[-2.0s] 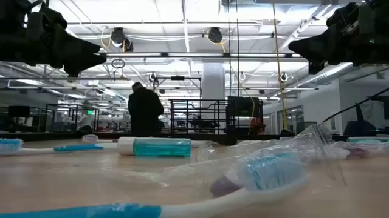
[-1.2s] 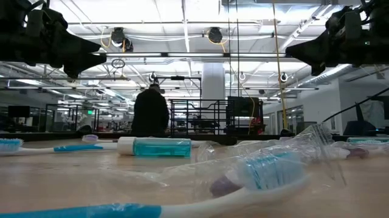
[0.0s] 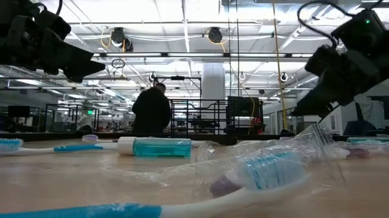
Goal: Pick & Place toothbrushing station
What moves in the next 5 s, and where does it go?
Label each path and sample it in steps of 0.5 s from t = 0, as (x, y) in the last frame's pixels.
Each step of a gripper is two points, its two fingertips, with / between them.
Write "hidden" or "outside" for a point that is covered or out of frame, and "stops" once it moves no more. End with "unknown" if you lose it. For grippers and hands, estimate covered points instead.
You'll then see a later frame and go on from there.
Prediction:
robot's left gripper: (106, 69)/(94, 59) (106, 77)/(94, 68) (105, 80)/(93, 71) (105, 81)/(93, 72) (105, 81)/(93, 72) (106, 81)/(94, 73) (106, 82)/(95, 73) (106, 82)/(95, 73) (107, 77)/(96, 68) (127, 61)/(120, 52) (221, 64)/(221, 59)
robot's right gripper: (297, 109)/(291, 117) (302, 130)/(292, 133) (327, 134)/(315, 132) (358, 124)/(344, 120) outside/(383, 120) outside outside outside outside (384, 132)/(384, 132) (343, 87)/(343, 87)

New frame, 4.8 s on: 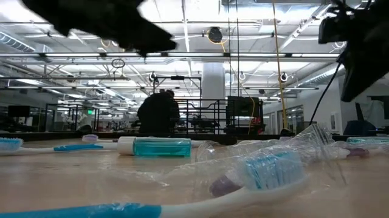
teal mouthwash bottle: (372, 143) (372, 143) (372, 143) (372, 143) (372, 143) (372, 143) (372, 143) (372, 143) (371, 142) (367, 142) (363, 142)
robot's left gripper: (185, 49)/(182, 44) (271, 73)/(273, 66) (309, 84)/(316, 82) (337, 84)/(348, 81) (332, 86)/(345, 82) (306, 132)/(316, 135) (303, 134)/(312, 138) (306, 133)/(315, 137) stops
robot's right gripper: (345, 106)/(345, 106) (346, 59)/(343, 62) (351, 38)/(338, 49) outside outside (357, 20)/(340, 30) outside/(380, 97) outside outside outside outside/(385, 142)

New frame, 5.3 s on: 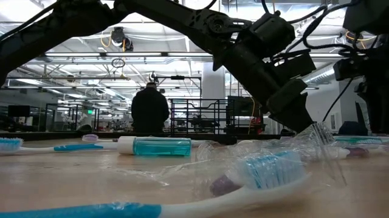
teal mouthwash bottle: (361, 142) (360, 142) (360, 142) (352, 140) (331, 133) (310, 126) (307, 119) (306, 111) (264, 121) (233, 132) (223, 137)
robot's left gripper: (308, 132)/(316, 136) (305, 135)/(312, 139) (300, 139)/(307, 144) (293, 138)/(299, 144) (272, 107)/(275, 112) (233, 108)/(230, 114) (195, 83)/(191, 87) (157, 87)/(153, 83) (155, 91)/(151, 84) (151, 97)/(147, 91) (149, 99)/(144, 93)
robot's right gripper: outside/(380, 136) outside/(383, 143) outside/(386, 151) outside/(386, 155) (371, 146)/(368, 144) (332, 143)/(328, 141) (323, 130)/(320, 127) (317, 128)/(314, 125) (279, 144)/(276, 142) (242, 161)/(239, 158) (240, 154)/(234, 147)

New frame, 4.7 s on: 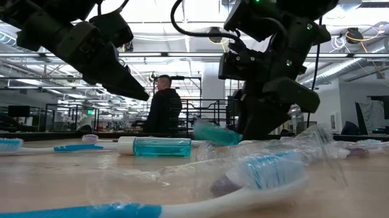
teal mouthwash bottle: (223, 135) (222, 138) (222, 141) (221, 144) (223, 144) (223, 144) (223, 144) (222, 141) (214, 129) (205, 111) (192, 68)
robot's left gripper: (149, 99)/(144, 93) (150, 97)/(145, 89) (182, 121)/(179, 119) (198, 125)/(197, 123) (203, 146)/(202, 148) (205, 146)/(205, 149) (203, 148)/(203, 149) (202, 146)/(203, 149) (196, 148)/(197, 152) (188, 108)/(189, 108) (169, 61)/(169, 56)
robot's right gripper: (242, 161)/(237, 156) (247, 134)/(241, 129) (275, 120)/(267, 116) (294, 135)/(283, 128) (297, 136)/(285, 128) (296, 134)/(284, 127) (295, 134)/(284, 126) (295, 133)/(284, 127) (309, 135)/(298, 125) (302, 93)/(295, 93) (262, 60)/(258, 64)

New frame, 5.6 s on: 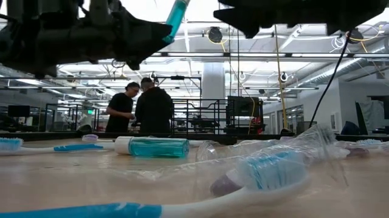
teal mouthwash bottle: (176, 16) (185, 18) (190, 20) (190, 21) (190, 22) (189, 23) (189, 24) (189, 27) (190, 36) (190, 56) (194, 74)
robot's left gripper: (176, 36)/(175, 29) (186, 38)/(186, 31) (187, 40)/(187, 33) (187, 40)/(187, 33) (187, 40)/(187, 33) (187, 41)/(187, 35) (187, 42)/(187, 36) (185, 50)/(186, 42) (167, 65)/(171, 59) (150, 76)/(153, 70) (150, 80)/(152, 74)
robot's right gripper: (216, 8)/(212, 21) (209, 6)/(205, 20) (208, 4)/(204, 19) (194, 10)/(192, 22) (192, 3)/(190, 14) (188, 9)/(187, 17) (189, 10)/(187, 15) (188, 13)/(187, 18) (188, 19)/(187, 24) (183, 50)/(184, 53) (188, 66)/(190, 68)

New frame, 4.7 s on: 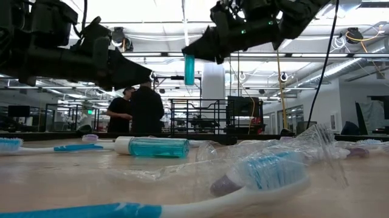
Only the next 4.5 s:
teal mouthwash bottle: (190, 66) (196, 79) (194, 94) (195, 95) (195, 95) (189, 60) (187, 46) (183, 52) (180, 57) (178, 62)
robot's left gripper: (150, 79)/(153, 73) (150, 80)/(152, 75) (149, 81)/(152, 75) (149, 82)/(152, 78) (149, 82)/(152, 78) (154, 79)/(155, 72) (181, 63)/(182, 56) (195, 80)/(198, 72) (197, 81)/(200, 73) (197, 79)/(198, 76)
robot's right gripper: (184, 58)/(185, 60) (190, 70)/(191, 71) (187, 84)/(189, 85) (188, 86)/(190, 88) (188, 86)/(190, 87) (182, 45)/(184, 48) (180, 33)/(181, 37) (175, 37)/(176, 41) (171, 50)/(173, 54) (171, 47)/(172, 51)

